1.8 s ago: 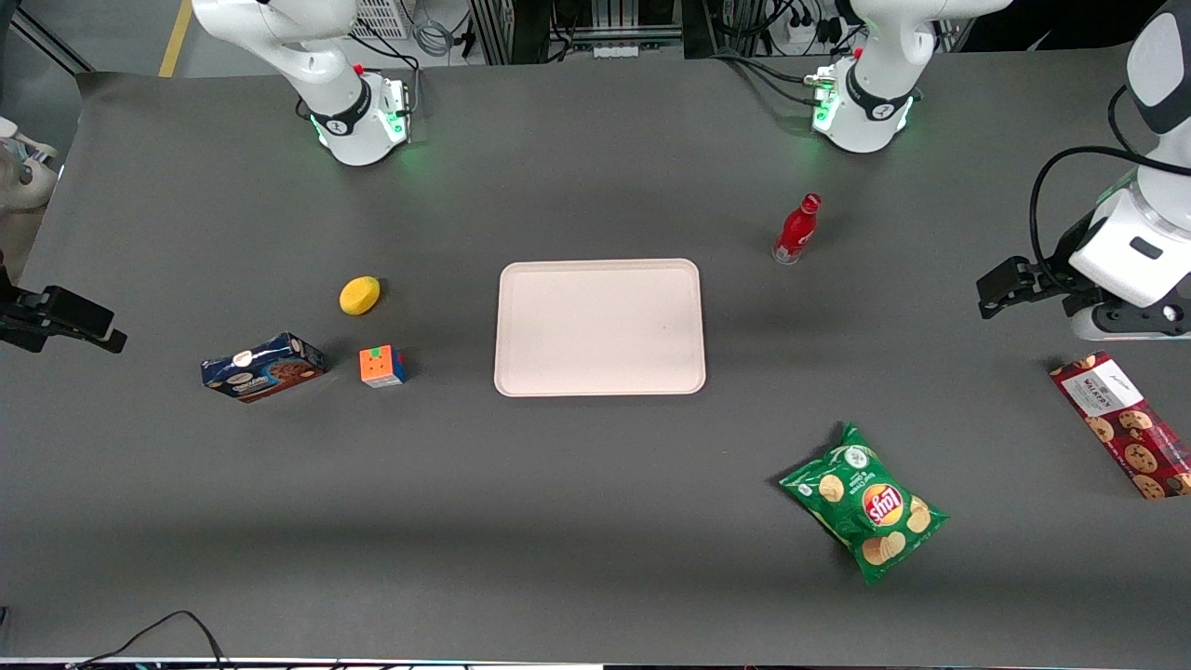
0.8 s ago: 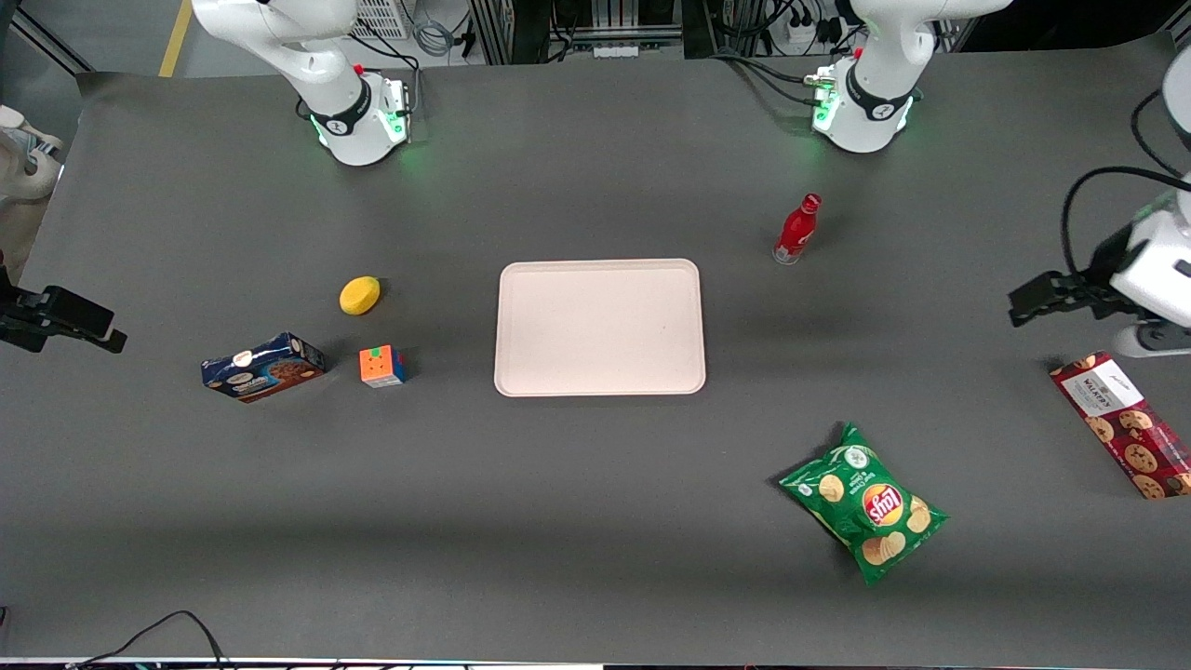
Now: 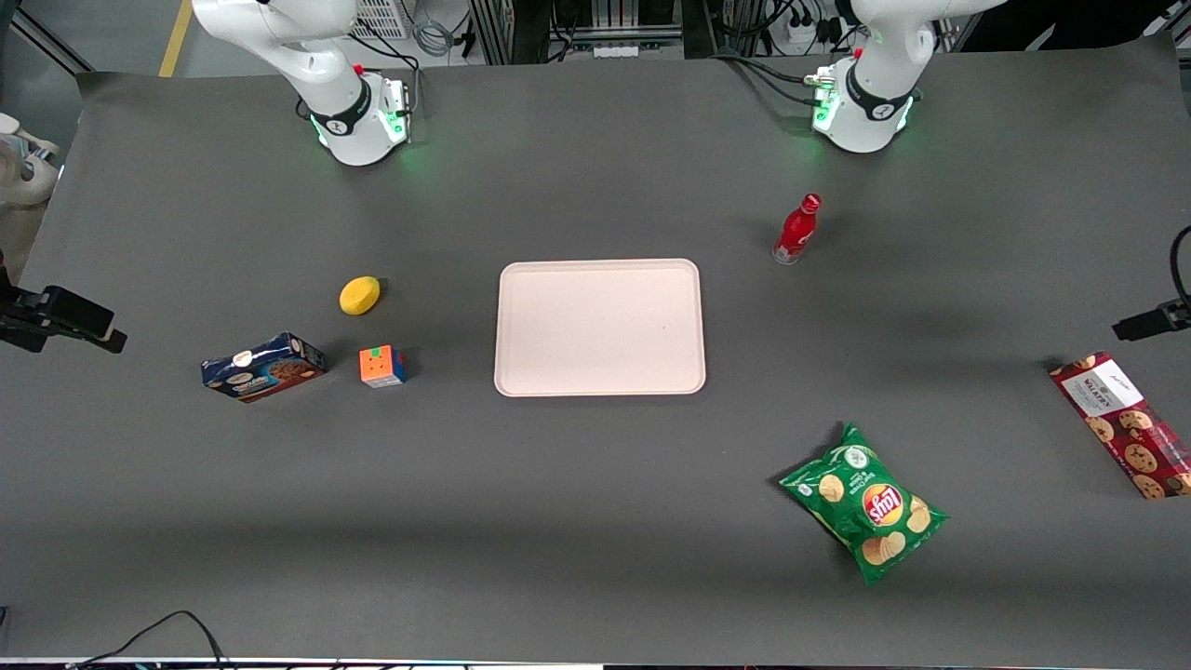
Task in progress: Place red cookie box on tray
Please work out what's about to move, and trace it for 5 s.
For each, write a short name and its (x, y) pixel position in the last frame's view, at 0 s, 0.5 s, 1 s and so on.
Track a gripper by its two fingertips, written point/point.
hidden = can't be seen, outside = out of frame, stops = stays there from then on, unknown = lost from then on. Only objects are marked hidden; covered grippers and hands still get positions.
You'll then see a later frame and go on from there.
red cookie box: (1126, 426) (1126, 426) (1126, 426) (1126, 426) (1126, 426) (1126, 426) (1131, 429) (1141, 435) (1151, 441) (1170, 386) (1097, 361)
gripper: (1121, 332)/(1187, 311) (1166, 359)/outside (1153, 381)/outside (1137, 405)/(1188, 386) (1110, 421)/(1156, 405) (1108, 428)/(1154, 412) (1104, 440)/(1138, 428) (1109, 445)/(1124, 444) (1130, 456)/(1146, 457) (1171, 395)/(1188, 396) (1072, 377)/(1089, 375)

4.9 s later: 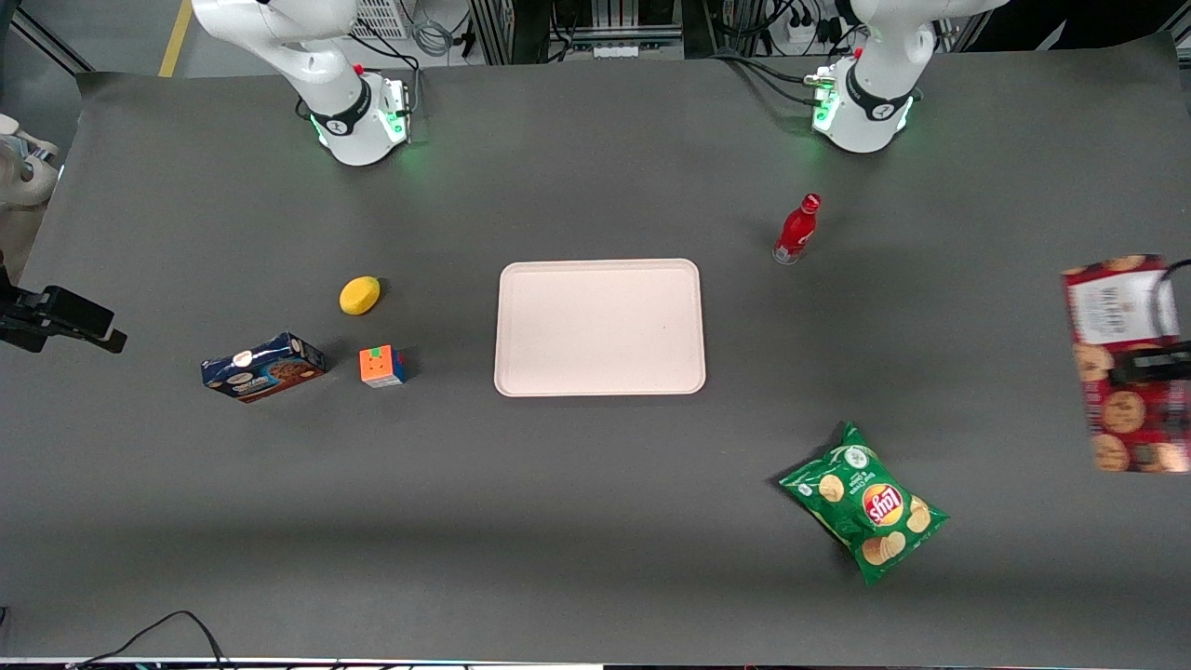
red cookie box: (1130, 365) (938, 342) (821, 321) (710, 299) (656, 290) (663, 299) (670, 308) stops
gripper: (1111, 378)/(1129, 377) (921, 360)/(937, 357) (756, 319)/(773, 318) (655, 280)/(671, 279) (639, 283)/(652, 283) (659, 305)/(671, 304) (661, 318)/(673, 316) (664, 322)/(675, 321) (653, 324)/(692, 320) (643, 334)/(692, 327) (674, 318)/(735, 313)

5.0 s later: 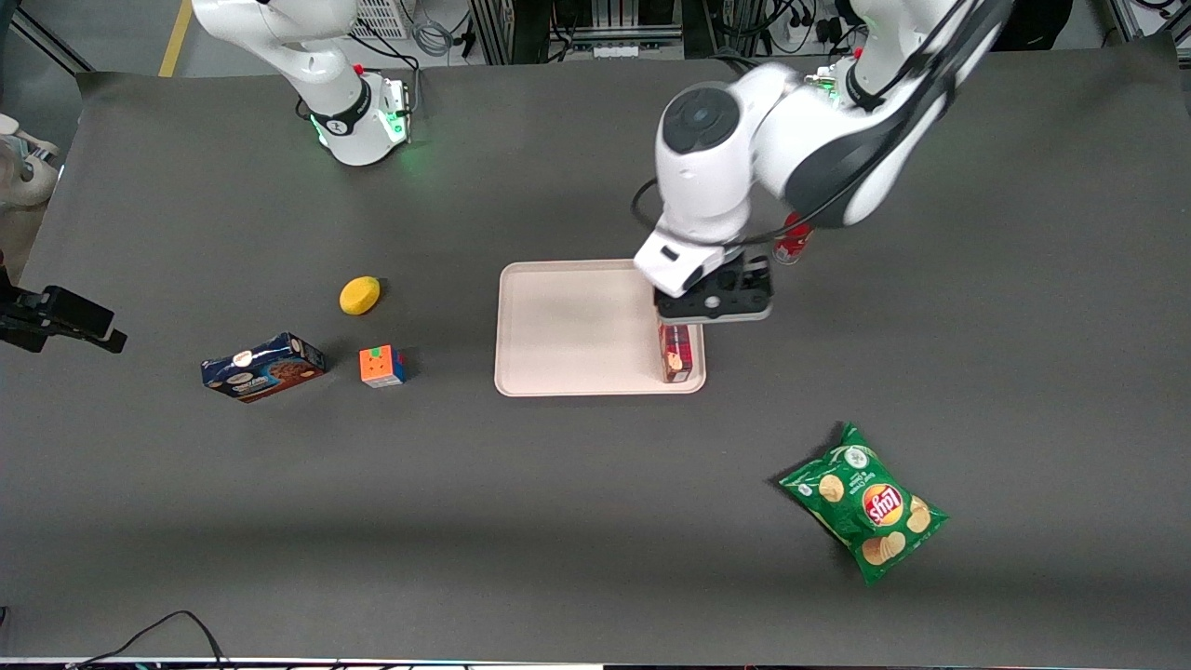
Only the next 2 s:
gripper: (682, 313)/(744, 308) (811, 269)/(895, 276) (966, 303)/(1047, 303) (956, 326)/(1034, 323) (963, 336)/(1041, 333)

